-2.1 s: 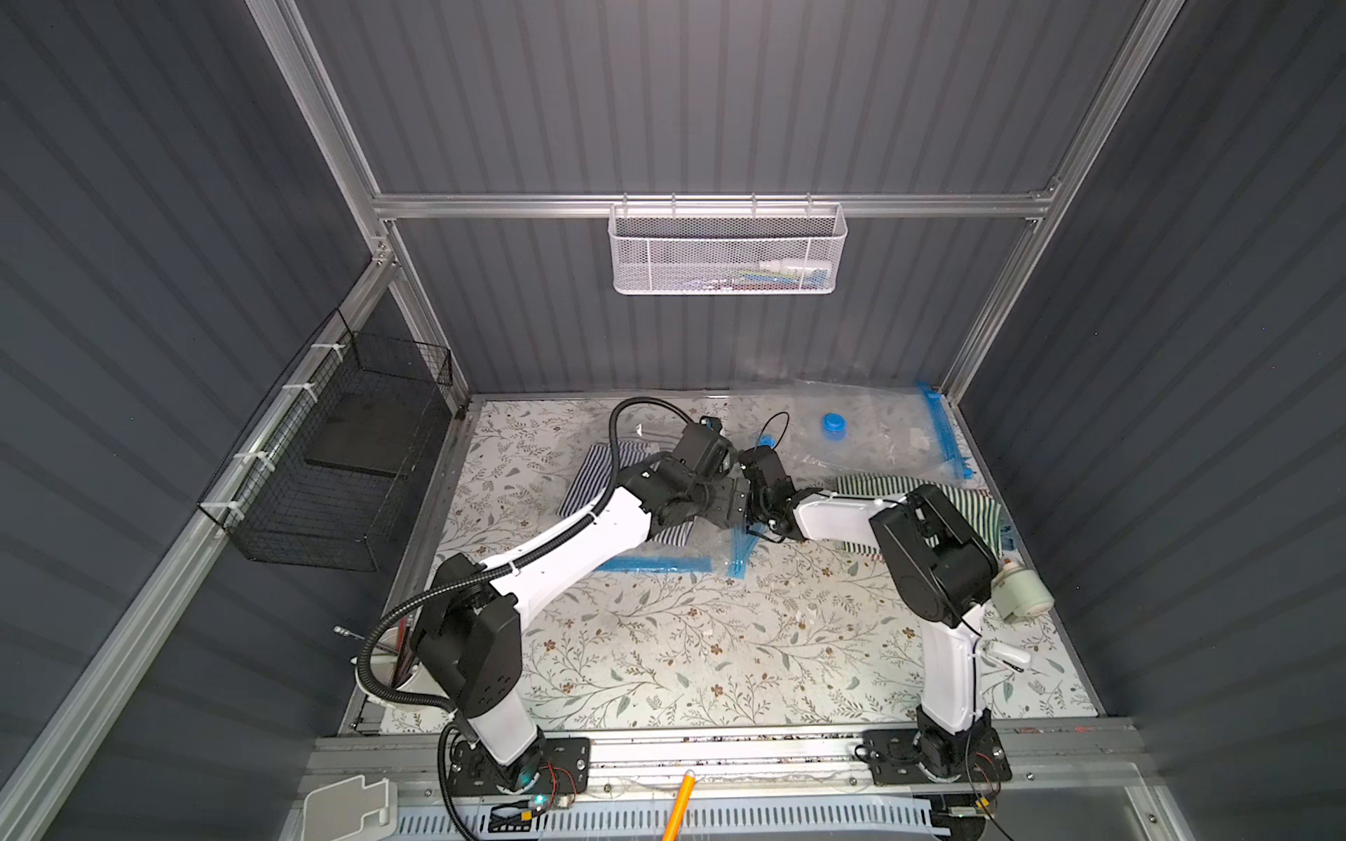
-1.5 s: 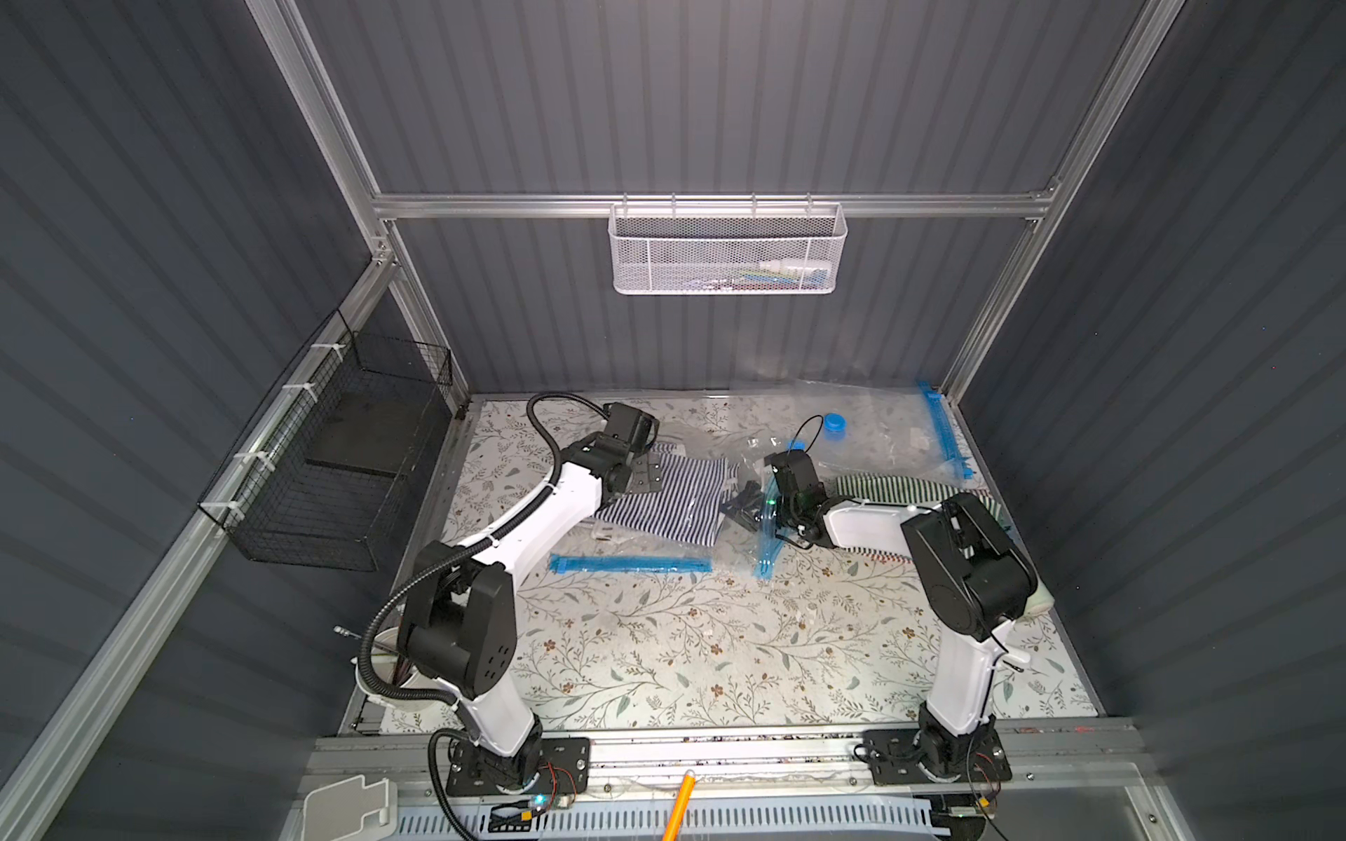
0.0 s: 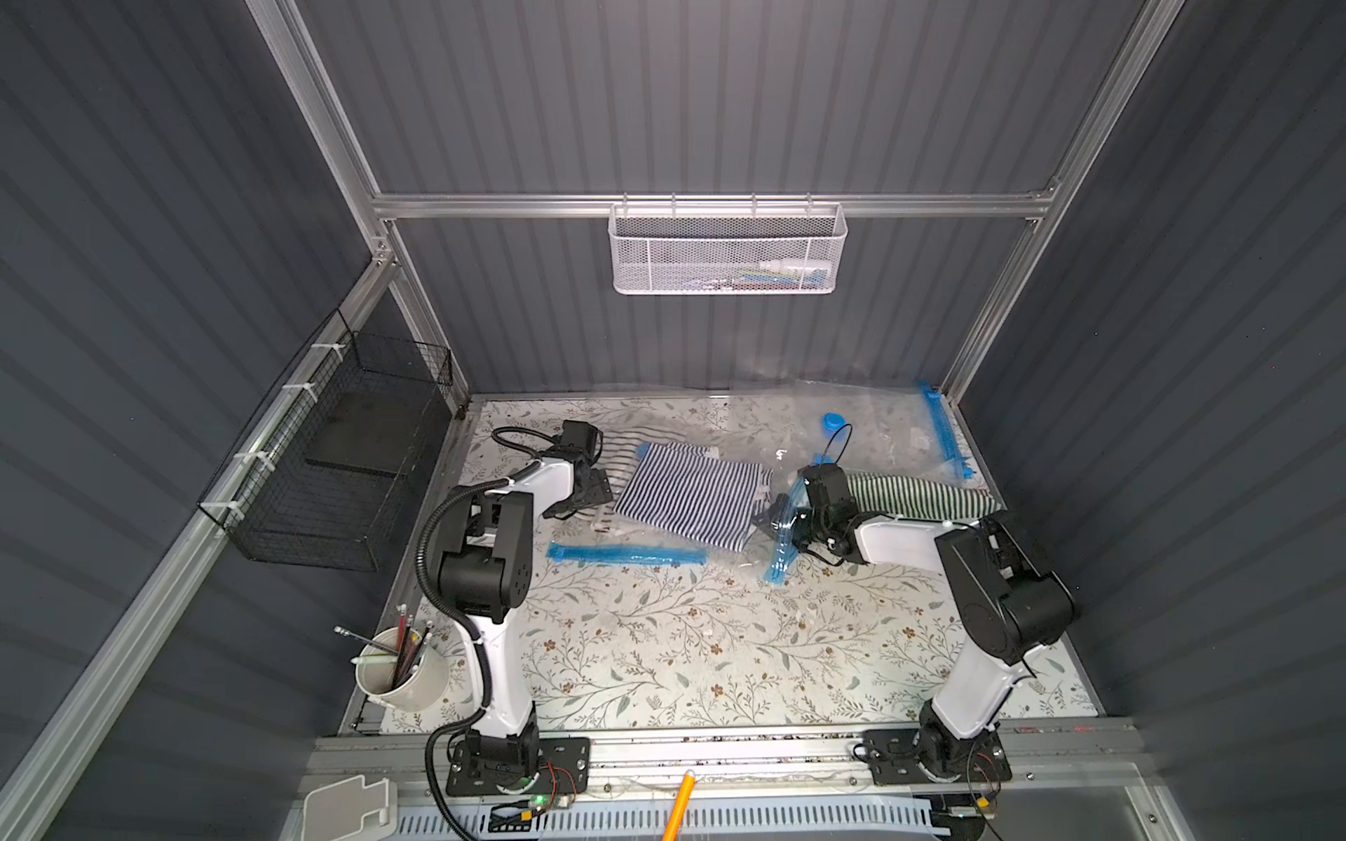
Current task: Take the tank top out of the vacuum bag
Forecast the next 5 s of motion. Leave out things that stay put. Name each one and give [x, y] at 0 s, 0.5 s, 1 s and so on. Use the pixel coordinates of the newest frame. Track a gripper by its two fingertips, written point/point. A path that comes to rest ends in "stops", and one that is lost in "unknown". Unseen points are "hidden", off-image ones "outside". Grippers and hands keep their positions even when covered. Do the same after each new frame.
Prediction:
navy striped tank top: [692, 494] [721, 494] [751, 506] [779, 514] [814, 521] [838, 514] [872, 518] [893, 516] [912, 515] stops
left gripper: [604, 500]/[612, 492] [604, 498]/[610, 492] [604, 498]/[610, 492] [604, 498]/[610, 492] [604, 498]/[610, 492] [604, 498]/[610, 492] [604, 497]/[610, 490] [604, 496]/[610, 490] [605, 495]/[611, 487] [614, 488]/[617, 473] [623, 481]/[623, 459]
right gripper: [755, 515]/[757, 524] [793, 511]/[795, 519] [819, 499]/[820, 507] [841, 498]/[841, 506] [871, 492]/[871, 500] [892, 480]/[892, 488] [926, 465]/[926, 474] [951, 459]/[951, 468] [976, 468]/[975, 482] [938, 464]/[932, 487] [899, 459]/[888, 491]

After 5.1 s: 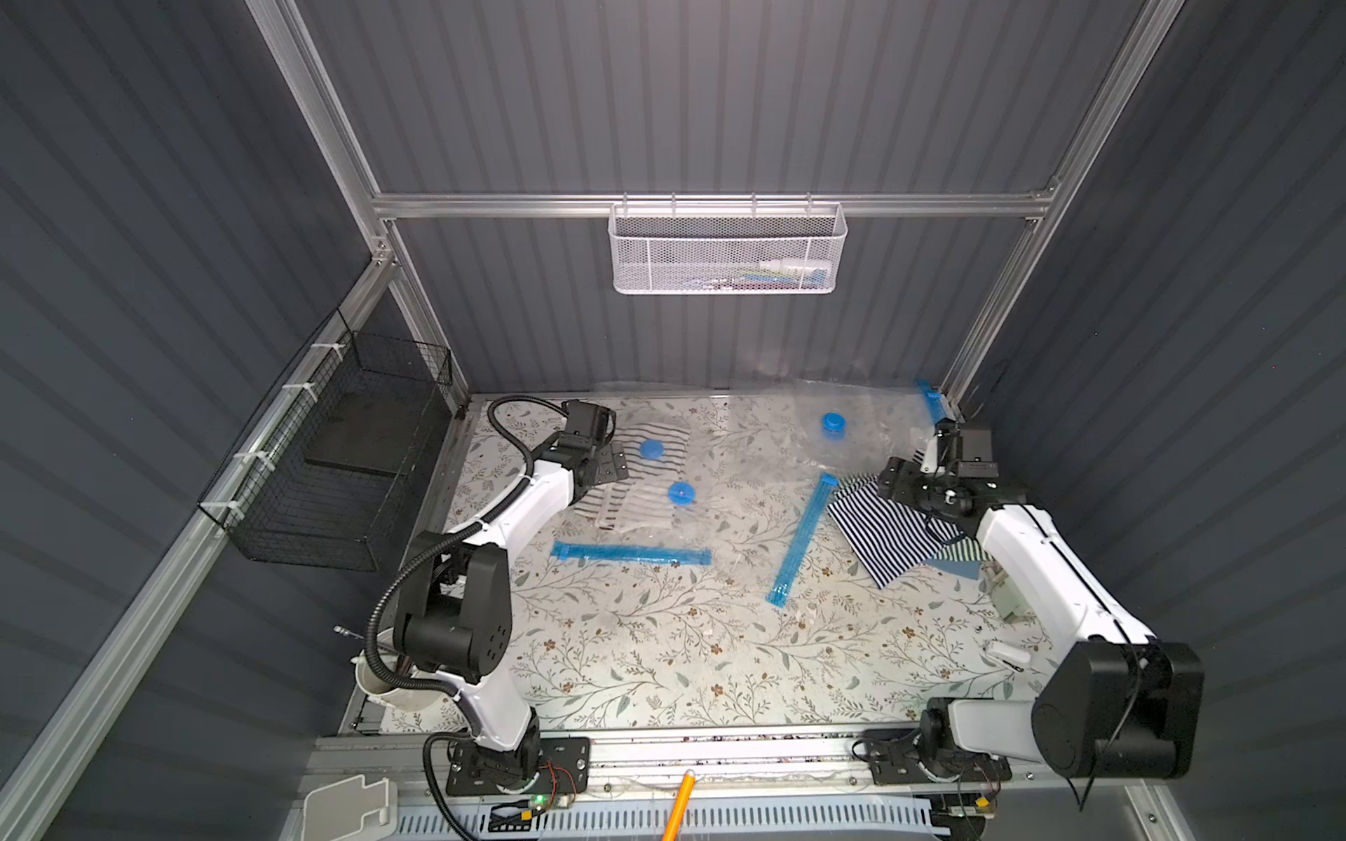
left gripper: [625, 479]/[625, 456] [631, 487]/[629, 464] [629, 494]/[627, 469] [629, 494]/[627, 469] [629, 494]/[627, 469] [629, 494]/[627, 469] [629, 494]/[627, 469] [630, 493]/[628, 468] [636, 491]/[632, 463] [642, 497]/[638, 464] [644, 500]/[639, 466]
right gripper: [892, 458]/[879, 492] [839, 497]/[844, 518] [816, 526]/[835, 526] [810, 534]/[828, 534] [815, 531]/[829, 530] [829, 505]/[842, 500] [848, 468]/[856, 471] [877, 428]/[867, 460] [839, 467]/[827, 496] [806, 502]/[786, 524] [784, 516]/[775, 528]

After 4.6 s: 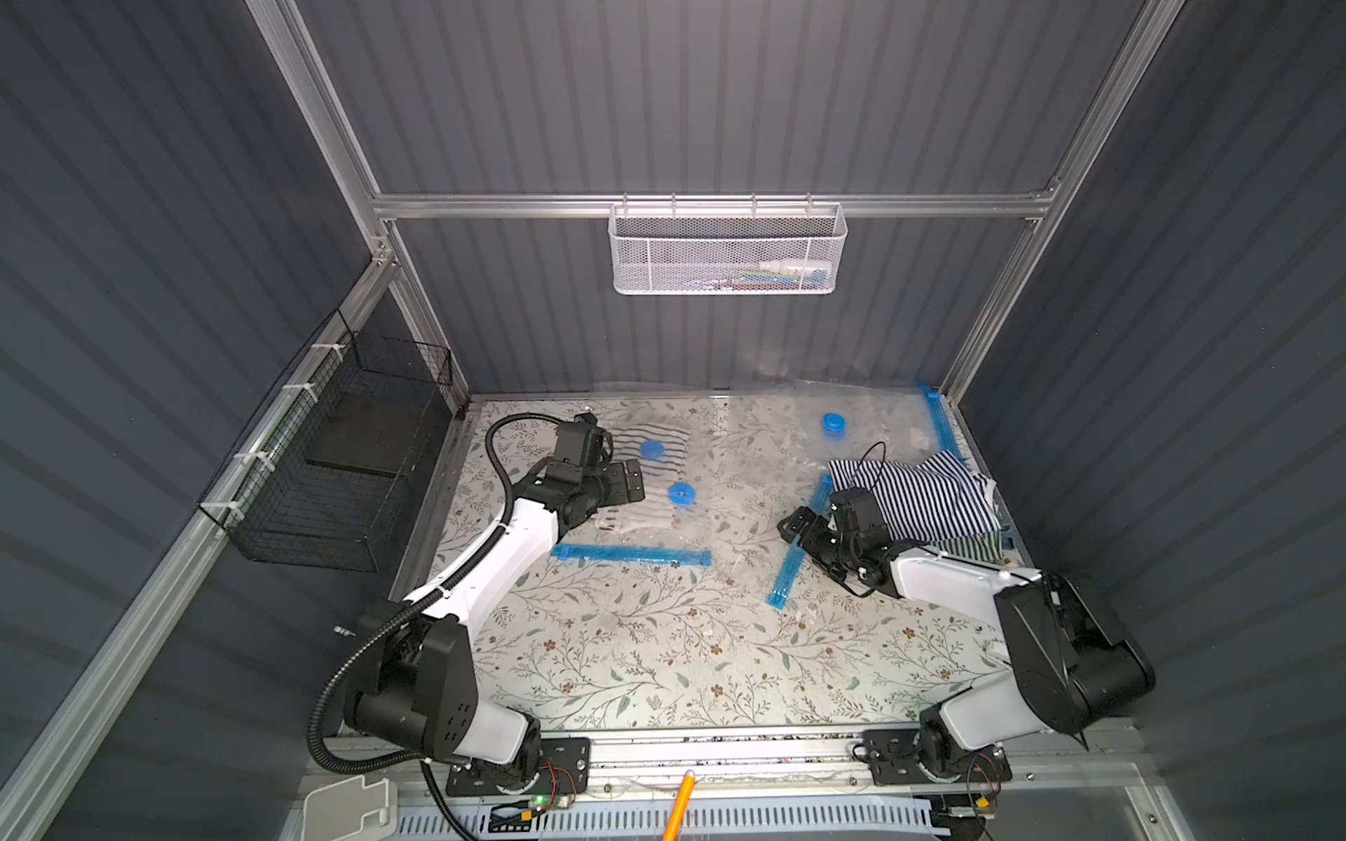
clear vacuum bag with blue zip: [713, 502] [698, 496] [694, 494] [694, 459] [780, 409] [818, 397] [826, 410] stops
left gripper: [644, 498]/[639, 465] [644, 500]/[639, 467] [644, 500]/[639, 467] [644, 498]/[639, 465] [644, 496]/[639, 463] [642, 498]/[638, 464] [655, 512]/[652, 478] [688, 549]/[694, 515] [690, 563]/[698, 536] [711, 566]/[719, 542] [737, 554]/[746, 530]
right gripper: [799, 509]/[778, 530] [780, 517]/[774, 528] [782, 524]/[776, 532] [771, 449]/[766, 461] [862, 400]/[858, 411] [896, 385]/[892, 396] [914, 384]/[901, 410] [875, 446]/[854, 465] [845, 488]/[824, 500] [845, 488]/[824, 500] [848, 500]/[827, 512]

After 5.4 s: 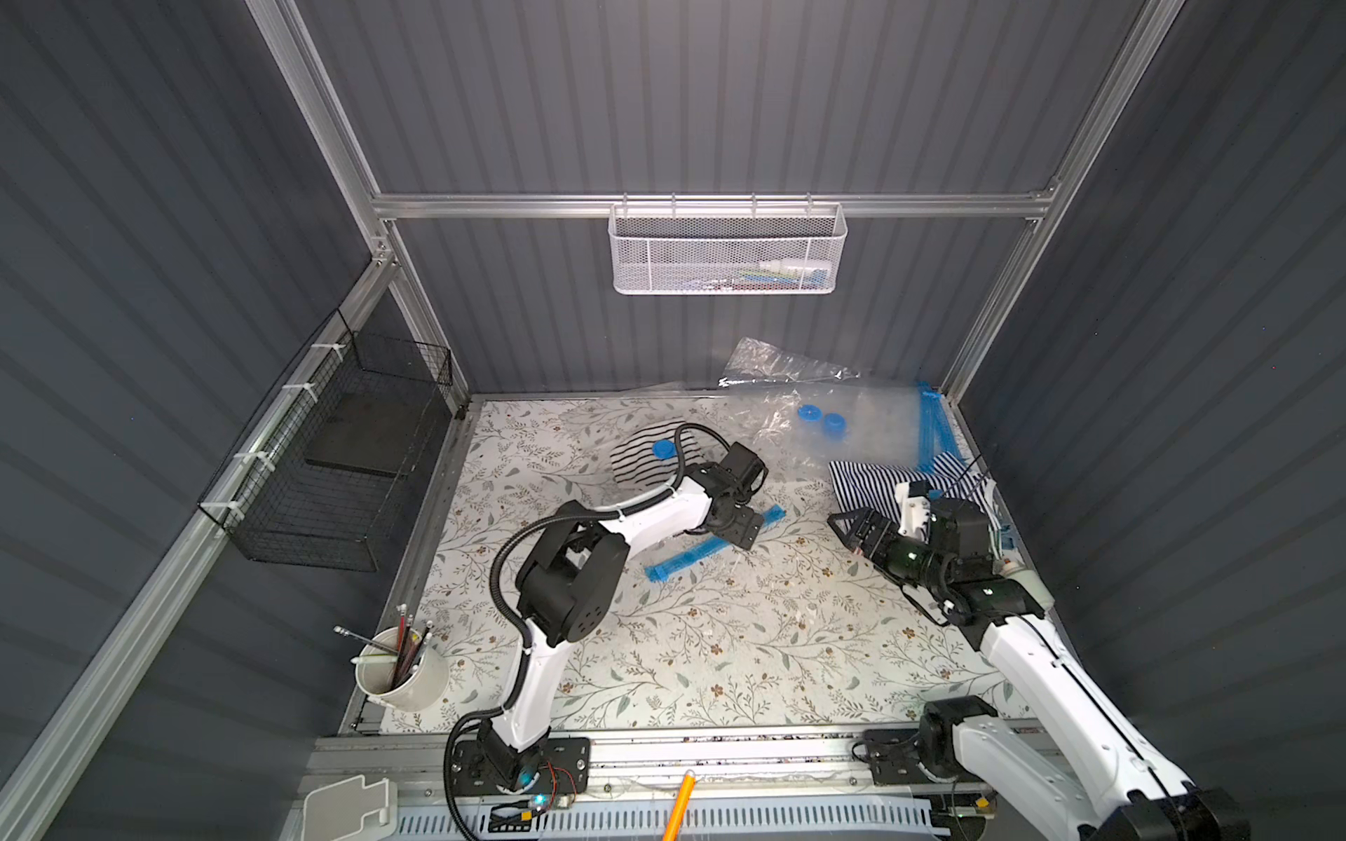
left gripper: [749, 549]/[759, 524] [719, 563]/[736, 538] [721, 576]/[740, 551] [713, 569]/[730, 547] [711, 566]/[728, 545] [712, 564]/[729, 542] [715, 561]/[732, 538] [726, 549]/[738, 526] [723, 563]/[738, 540] [720, 565]/[736, 542] [721, 552]/[738, 532]
right gripper: [848, 511]/[829, 521] [845, 511]/[824, 521] [843, 511]/[822, 521] [843, 511]/[822, 521] [843, 511]/[822, 521] [843, 512]/[822, 522] [841, 513]/[820, 524] [808, 528]/[784, 542] [810, 515]/[787, 526] [817, 515]/[795, 526] [821, 515]/[800, 526]

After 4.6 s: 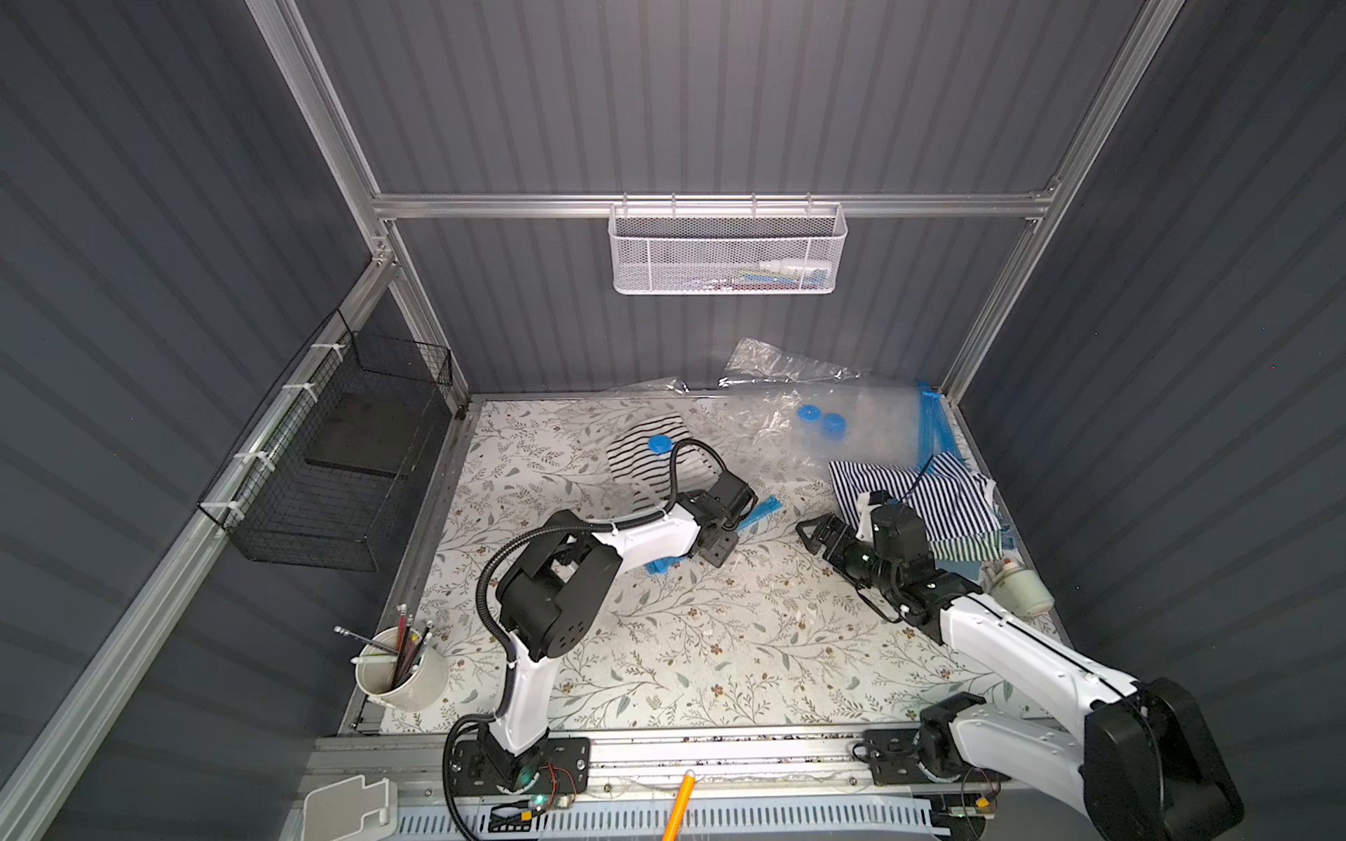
clear vacuum bag with blue zip: [667, 469] [665, 465] [669, 466] [674, 468] [684, 476] [688, 481] [691, 487] stops
white tank top with thin black stripes: [663, 467] [660, 463] [666, 465] [674, 468] [684, 477] [692, 486] [701, 495] stops
left gripper: [719, 566]/[736, 542] [721, 549]/[738, 530] [726, 539]/[740, 523] [733, 526]/[742, 515] [746, 527]/[752, 516] [746, 525]/[752, 515] [743, 522]/[749, 512] [742, 520]/[750, 510] [746, 522]/[753, 511] [752, 526]/[759, 516] [756, 526]/[763, 516]
right gripper: [818, 515]/[797, 526] [822, 515]/[801, 526] [816, 519]/[795, 531] [809, 525]/[788, 537] [796, 512]/[773, 525] [790, 514]/[772, 527] [787, 520]/[775, 535] [798, 517]/[782, 531] [798, 518]/[778, 529] [786, 517]/[765, 527] [771, 510]/[754, 524]

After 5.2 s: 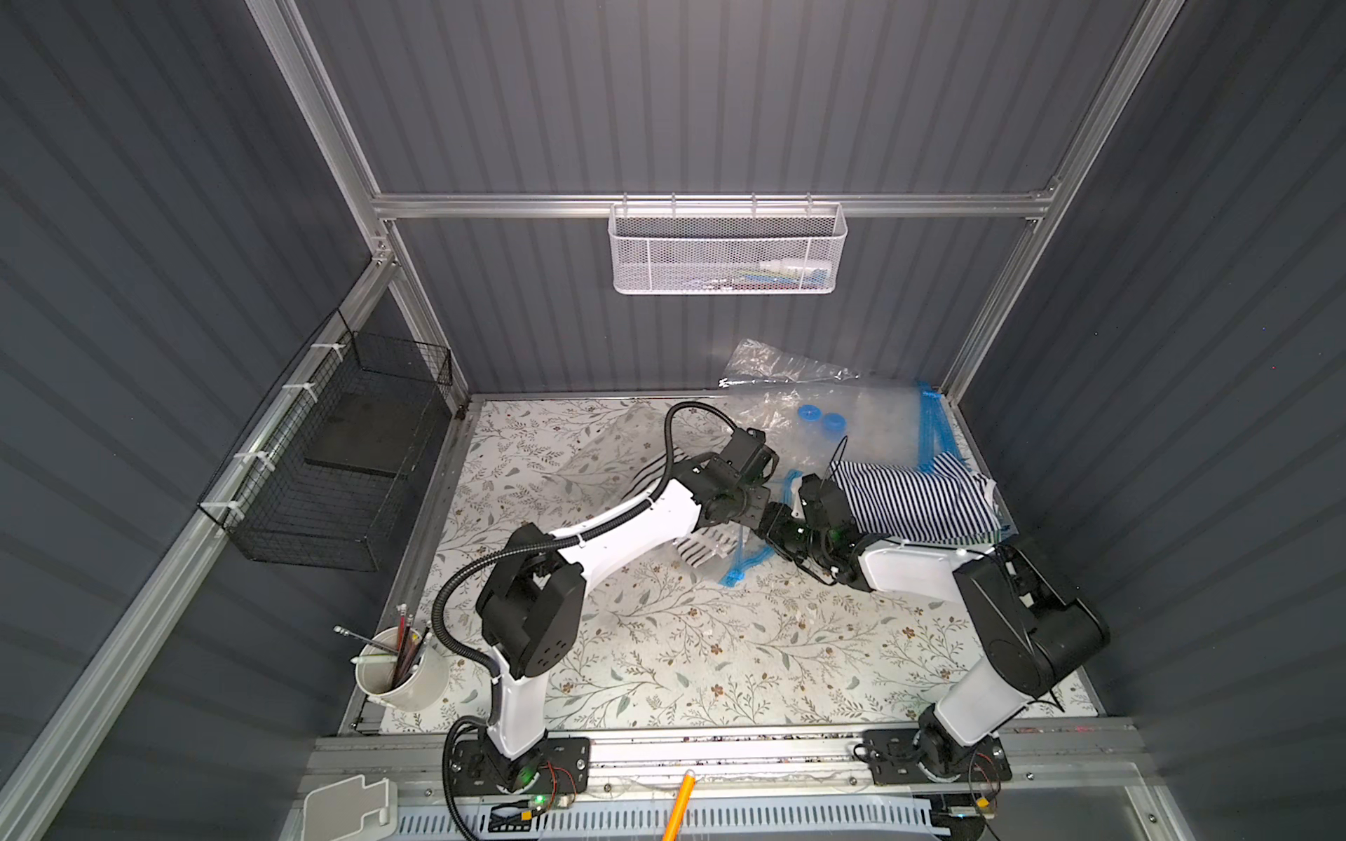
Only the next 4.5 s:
clear vacuum bag with blue zip: [681, 494] [667, 488] [655, 496] [645, 494] [638, 489] [632, 482] [638, 487] [653, 501] [668, 515] [686, 522]
white tank top with thin black stripes: [688, 505] [677, 500] [663, 506] [654, 503] [648, 499] [643, 494] [651, 499] [668, 511] [684, 523] [701, 526]
left gripper: [757, 526]/[763, 515] [759, 515]/[765, 505] [755, 521]/[762, 511] [750, 527]/[756, 516] [745, 530]/[752, 520] [740, 533]/[748, 522] [726, 527]/[735, 516] [706, 516]/[715, 504] [685, 505]/[696, 492] [649, 516]/[660, 508]
right gripper: [765, 507]/[751, 524] [757, 517]/[744, 534] [747, 525]/[737, 538] [734, 524]/[724, 537] [725, 522]/[717, 535] [716, 520]/[711, 533] [723, 518]/[719, 531] [739, 517]/[735, 528] [756, 515]/[752, 526] [771, 520]/[767, 531]

